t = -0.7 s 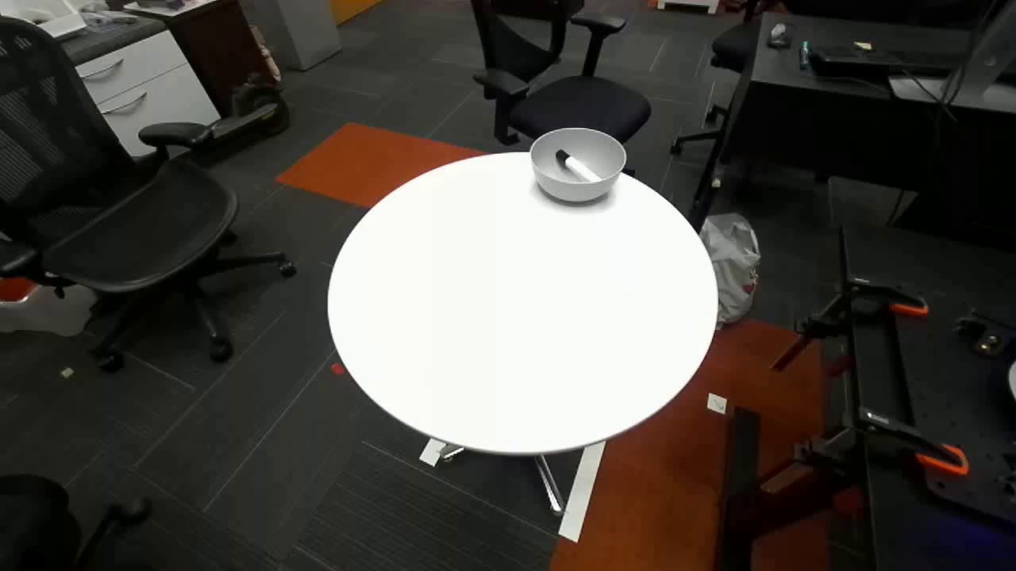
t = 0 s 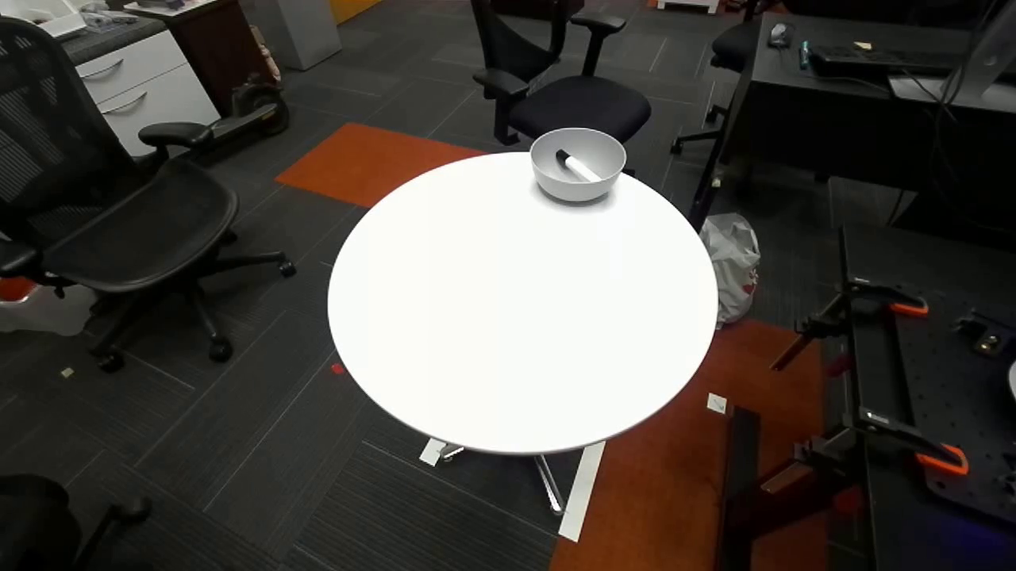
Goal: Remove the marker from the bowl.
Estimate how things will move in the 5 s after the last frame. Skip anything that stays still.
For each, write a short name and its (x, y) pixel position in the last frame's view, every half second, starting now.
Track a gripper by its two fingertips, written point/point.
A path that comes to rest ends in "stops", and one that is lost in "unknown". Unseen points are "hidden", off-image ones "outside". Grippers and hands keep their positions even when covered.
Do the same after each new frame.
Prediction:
white marker with black cap: (578, 167) (578, 167) (578, 167) (578, 167) (578, 167) (578, 167) (579, 166) (582, 166) (582, 162) (567, 144) (551, 126)
gripper: outside (696, 14)/(680, 23) (653, 55)/(623, 70) (631, 94)/(601, 109) (616, 129)/(586, 145) (599, 136)/(567, 151) (586, 143)/(554, 159) (575, 154)/(551, 165) (568, 154)/(560, 158) (557, 144)/(550, 147) (534, 93)/(527, 98)

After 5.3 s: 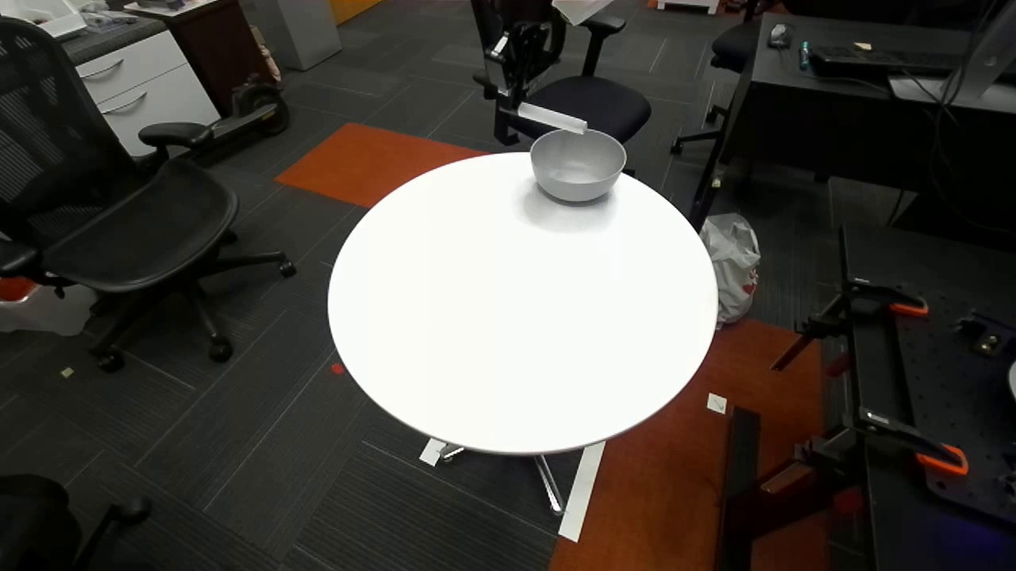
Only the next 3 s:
white marker with black cap: (543, 116) (524, 163) (515, 195) (501, 213) (494, 243) stops
gripper: (512, 100)/(506, 105) (482, 159)/(479, 166) (479, 199)/(480, 206) (463, 208)/(467, 216) (450, 213)/(459, 233) (440, 213)/(456, 246) (439, 216)/(455, 248)

